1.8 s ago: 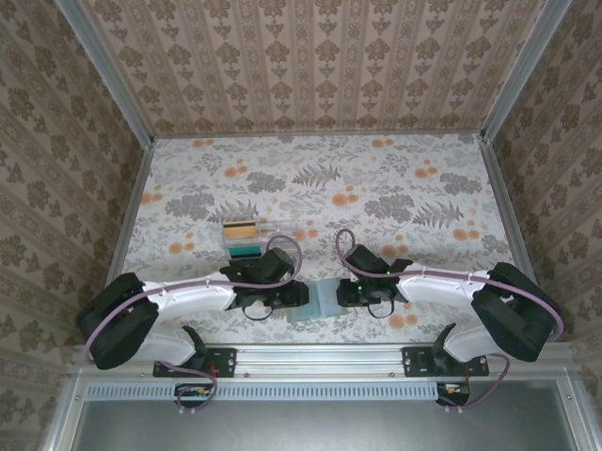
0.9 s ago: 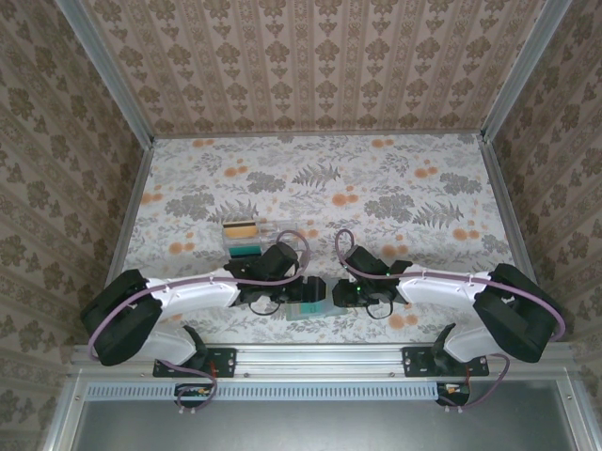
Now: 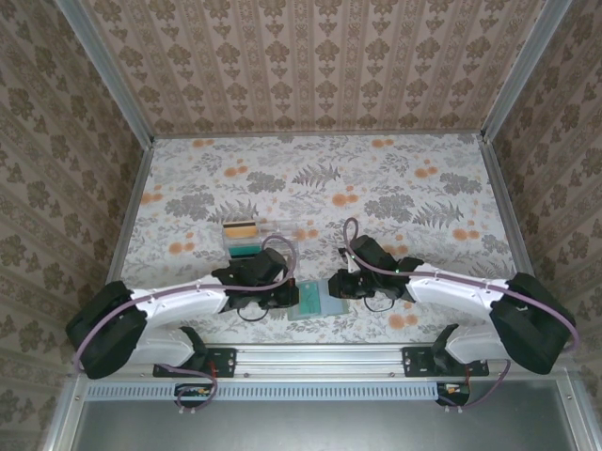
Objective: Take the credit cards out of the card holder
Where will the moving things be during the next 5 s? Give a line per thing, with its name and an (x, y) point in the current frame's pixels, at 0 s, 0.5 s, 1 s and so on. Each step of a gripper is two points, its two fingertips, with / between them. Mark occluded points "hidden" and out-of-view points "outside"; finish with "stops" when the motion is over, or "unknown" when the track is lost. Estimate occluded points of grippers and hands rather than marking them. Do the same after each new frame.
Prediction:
teal credit card: (309, 298) (310, 297) (311, 297) (320, 296) (317, 297) (321, 293) (335, 285) (329, 258) (316, 239) stops
robot's left gripper: (297, 298)/(297, 298) (299, 300)/(299, 300) (299, 301)/(299, 301) (298, 301)/(298, 301) (299, 301)/(299, 301) (300, 300)/(300, 300) (293, 298)/(297, 297) (285, 248)/(296, 242) (300, 237)/(306, 232) stops
robot's right gripper: (329, 290)/(333, 290) (321, 296)/(324, 297) (320, 297)/(320, 297) (329, 295)/(330, 295) (322, 293)/(326, 295) (325, 290)/(326, 290) (346, 285)/(346, 285) (337, 253)/(337, 253) (324, 235)/(324, 236) stops

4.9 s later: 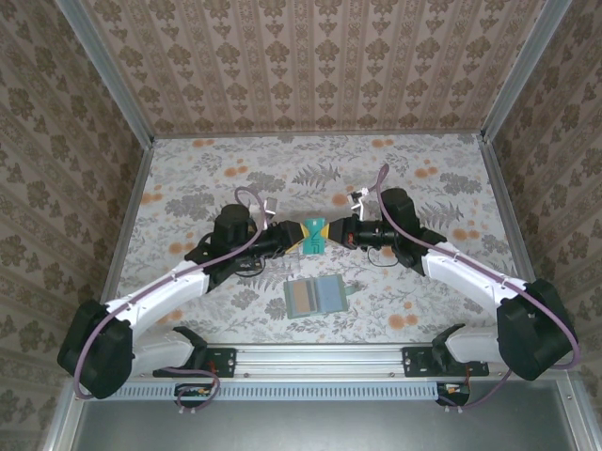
teal credit card: (314, 236) (314, 235) (302, 236) (271, 238) hidden hidden hidden hidden hidden hidden hidden
robot's left gripper: (303, 238)/(308, 233) (305, 239)/(308, 236) (301, 240)/(301, 240) (261, 240)/(261, 240) (246, 251)/(246, 251) (243, 260)/(243, 260) (242, 255)/(242, 255) (244, 250)/(245, 256) (242, 247)/(244, 254) (239, 240)/(242, 248) (237, 237)/(240, 246)
robot's right gripper: (321, 233)/(322, 233) (320, 232)/(320, 232) (315, 236)/(329, 245) (324, 241)/(344, 247) stops

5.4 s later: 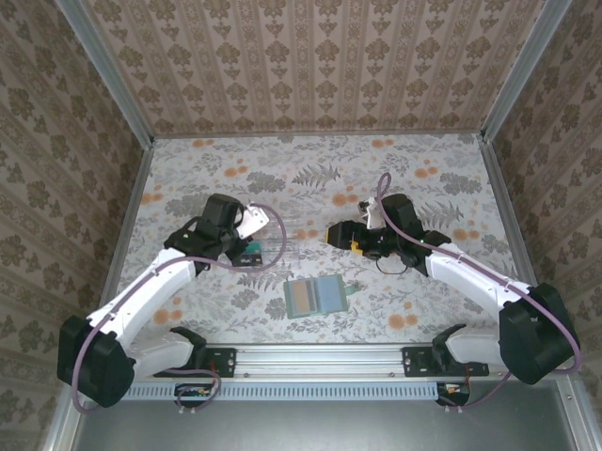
robot's left gripper: (238, 225)/(245, 234) (270, 241)/(281, 244) (282, 288)/(295, 287) (287, 292)/(300, 290) (293, 293)/(304, 291) (292, 295)/(303, 293) (300, 293)/(313, 291) (305, 288)/(326, 286) (306, 284)/(326, 282) (292, 291)/(292, 291) (293, 295)/(293, 295)
robot's right gripper: (326, 238)/(347, 246) (329, 258)/(343, 261) (338, 296)/(348, 296) (342, 304)/(349, 303) (341, 304)/(347, 303) (341, 304)/(347, 303) (340, 304)/(346, 303) (339, 303)/(347, 303) (343, 290)/(351, 289) (322, 290)/(326, 290) (314, 293)/(318, 293)

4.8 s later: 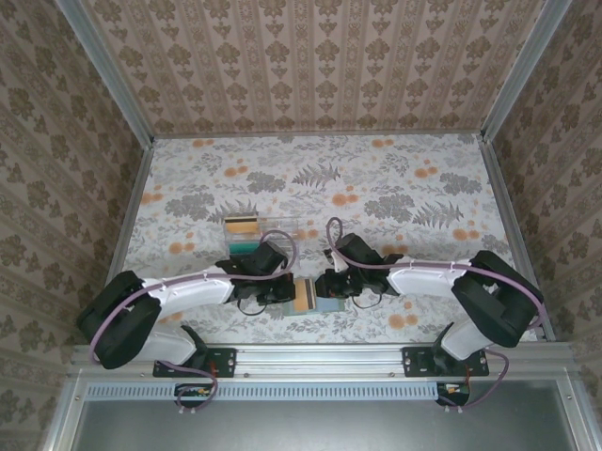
orange credit card with black stripe: (304, 295) (305, 295) (307, 292) (310, 291) (309, 291) (318, 272) (327, 253) (322, 240) (314, 229) (310, 227) (278, 225)
robot's left gripper: (292, 295)/(292, 295) (293, 295)/(294, 295) (294, 295)/(294, 295) (294, 295)/(294, 295) (294, 295)/(294, 295) (291, 294)/(292, 294) (279, 249)/(294, 241) (296, 233)/(303, 227) (302, 230)/(305, 227) (303, 226)/(303, 226) (274, 221)/(274, 221)
robot's right gripper: (315, 292)/(319, 292) (313, 295)/(317, 295) (316, 291)/(316, 291) (318, 290)/(323, 291) (317, 289)/(318, 290) (340, 283)/(341, 283) (338, 257)/(338, 257) (324, 230)/(324, 230) (320, 226)/(320, 226) (317, 228)/(325, 232) (326, 232)/(345, 238)

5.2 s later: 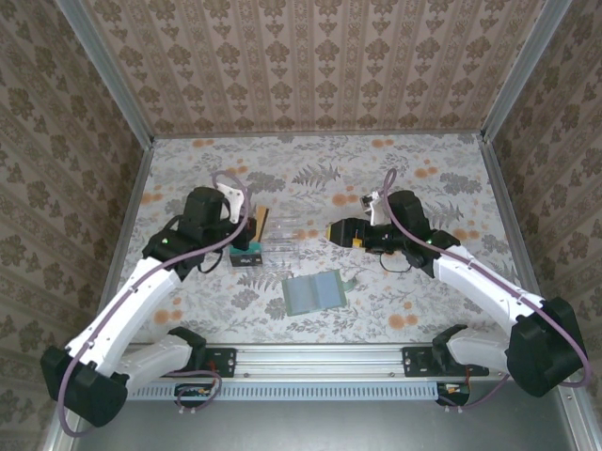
orange credit card with black stripe: (258, 223) (250, 224) (245, 225) (245, 225) (245, 224) hidden (242, 224) stops
robot's left gripper: (254, 223)/(254, 223) (234, 229)/(234, 229) (239, 230)/(239, 230) (238, 226)/(238, 226) (239, 229)/(239, 230) (238, 220)/(240, 230) (233, 208)/(238, 222) (218, 190)/(239, 221) (211, 205)/(239, 213) (255, 273)/(265, 271) (276, 282)/(285, 279)
robot's right gripper: (328, 234)/(348, 239) (335, 230)/(356, 237) (336, 231)/(357, 239) (335, 230)/(356, 238) (334, 228)/(355, 237) (334, 228)/(353, 236) (333, 227)/(353, 235) (333, 230)/(353, 239) (324, 252)/(342, 255) (331, 282)/(339, 281) (331, 292)/(336, 291)

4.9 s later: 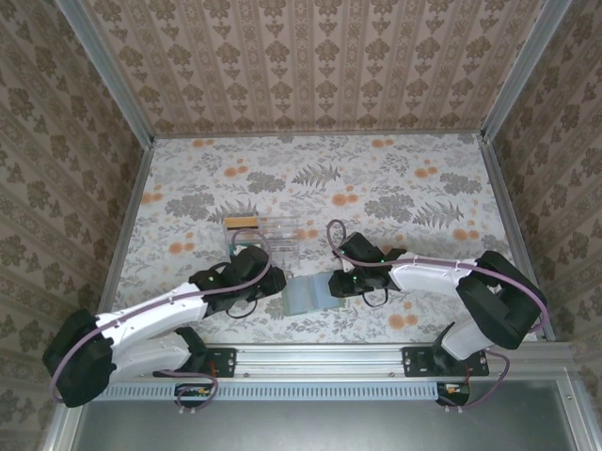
robot's left gripper: (273, 282)/(281, 279) (280, 293)/(288, 290) (283, 293)/(291, 291) (286, 290)/(295, 287) (283, 288)/(292, 286) (285, 294)/(293, 292) (285, 296)/(293, 294) (290, 293)/(305, 290) (300, 288)/(315, 285) (289, 290)/(304, 287) (286, 297)/(301, 294)

